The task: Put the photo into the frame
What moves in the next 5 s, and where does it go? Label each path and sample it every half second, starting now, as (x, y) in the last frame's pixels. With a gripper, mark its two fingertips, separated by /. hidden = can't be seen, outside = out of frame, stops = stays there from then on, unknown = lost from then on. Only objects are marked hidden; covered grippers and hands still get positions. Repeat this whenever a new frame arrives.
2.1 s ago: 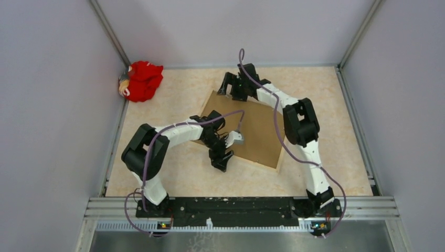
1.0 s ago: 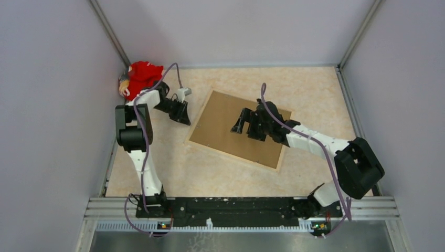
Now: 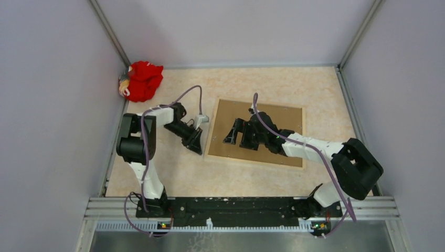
robot's left gripper: (201, 152)/(202, 153) (207, 137)/(209, 138) (208, 139)/(209, 139) (208, 139)/(209, 139) (208, 139)/(209, 139) (208, 139)/(209, 139) (208, 139)/(209, 139) (208, 139)/(208, 139) (208, 138)/(208, 139) (204, 138)/(205, 139) (207, 143)/(208, 144)
robot's right gripper: (224, 141)/(239, 145) (219, 140)/(233, 143) (207, 138)/(220, 141) (204, 136)/(216, 139) (202, 135)/(214, 138) (201, 135)/(213, 138) (201, 134)/(213, 137) (200, 132)/(212, 137) (202, 130)/(215, 135) (279, 101)/(292, 113) (287, 118)/(301, 130)

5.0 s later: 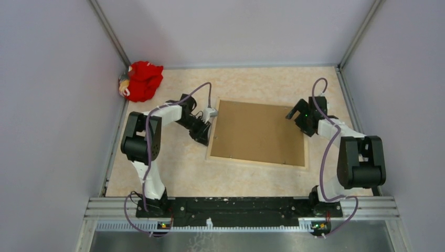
wooden picture frame with brown backing: (259, 133) (260, 133) (257, 135) (254, 138) (251, 140) (253, 141) (255, 143) (259, 145) stops
robot's left gripper: (207, 143)/(208, 145) (208, 144)/(209, 146) (208, 145)/(209, 147) (214, 174)/(215, 179) (205, 133)/(205, 139) (200, 127)/(200, 127) (203, 133)/(203, 133) (204, 147)/(204, 148) (207, 143)/(208, 145) stops
robot's right gripper: (287, 117)/(301, 129) (304, 105)/(317, 119) (293, 104)/(305, 116) (259, 91)/(273, 99) (263, 87)/(278, 94) (221, 123)/(237, 125) (205, 130)/(219, 134) (207, 141)/(220, 145) (208, 141)/(221, 146) (207, 140)/(219, 145) (206, 138)/(217, 142)

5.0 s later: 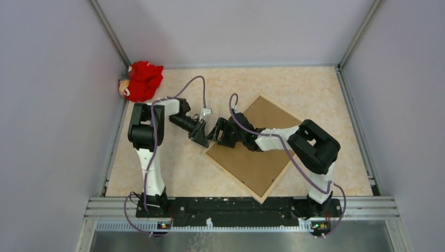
robot's left gripper: (208, 146)/(209, 147) (208, 146)/(209, 147) (207, 144)/(208, 145) (207, 144)/(208, 144) (212, 130)/(213, 131) (224, 124)/(226, 125) stops
robot's right gripper: (206, 138)/(217, 142) (207, 137)/(218, 141) (213, 121)/(225, 126) (216, 132)/(229, 136) (243, 106)/(256, 113) (243, 100)/(255, 107) (242, 99)/(253, 106) (241, 98)/(251, 106) (240, 99)/(249, 107) (244, 100)/(255, 108) (240, 101)/(251, 108)

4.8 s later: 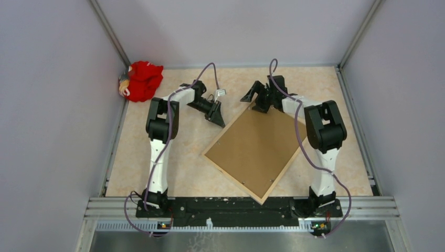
robot's left gripper: (224, 126)/(225, 126) (224, 126)/(225, 126) (224, 126)/(225, 126) (224, 125)/(225, 125) (229, 118)/(231, 119) (234, 117)/(235, 118) stops
robot's right gripper: (242, 100)/(252, 108) (239, 101)/(249, 108) (238, 102)/(248, 108) (243, 99)/(253, 105) (242, 100)/(251, 106) (241, 101)/(250, 107) (239, 102)/(247, 108) (238, 102)/(247, 108) (252, 97)/(264, 103) (260, 103)/(272, 109) (261, 103)/(273, 109)

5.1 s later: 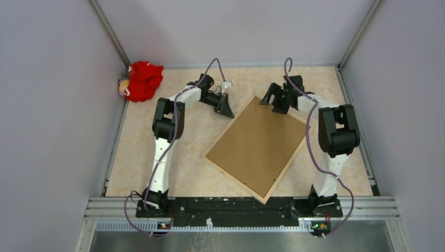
wooden picture frame with brown backing: (258, 146) (258, 146) (258, 146) (258, 146) (258, 146) (259, 145) (259, 145) (259, 145) (259, 145) (252, 143) (228, 132)
robot's left gripper: (234, 118)/(234, 118) (234, 118)/(234, 118) (234, 118)/(234, 118) (234, 118)/(234, 118) (234, 118)/(234, 118) (233, 117)/(233, 117) (224, 116)/(227, 118) (207, 117)/(212, 122) (203, 121)/(208, 126) (191, 114)/(197, 118) (174, 105)/(182, 110)
robot's right gripper: (260, 104)/(272, 110) (262, 103)/(273, 109) (262, 101)/(273, 107) (262, 101)/(272, 107) (262, 100)/(272, 107) (259, 97)/(268, 103) (243, 109)/(257, 107) (231, 181)/(239, 172) (235, 182)/(240, 176) (226, 175)/(227, 174) (182, 144)/(190, 140)

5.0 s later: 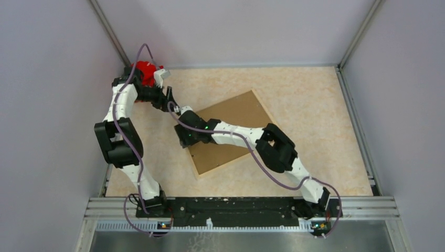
wooden picture frame with brown backing: (227, 132) (227, 132) (227, 132) (227, 130) (227, 125) (225, 120) (227, 122) (226, 122) (224, 118) (223, 115) (222, 110)
robot's left gripper: (173, 105)/(181, 110) (176, 111)/(183, 115) (178, 114)/(184, 119) (178, 115)/(184, 119) (178, 112)/(183, 120) (180, 124)/(181, 143) (182, 120)/(183, 140) (191, 113)/(191, 126) (189, 114)/(189, 118) (189, 113)/(189, 117) (185, 97)/(188, 117)
robot's right gripper: (182, 143)/(191, 138) (222, 143)/(225, 128) (231, 166)/(229, 151) (233, 164)/(232, 154) (223, 155)/(223, 153) (207, 138)/(207, 136) (204, 128)/(205, 126) (206, 130)/(206, 129) (218, 129)/(224, 117) (238, 137)/(243, 122) (238, 119)/(240, 115)

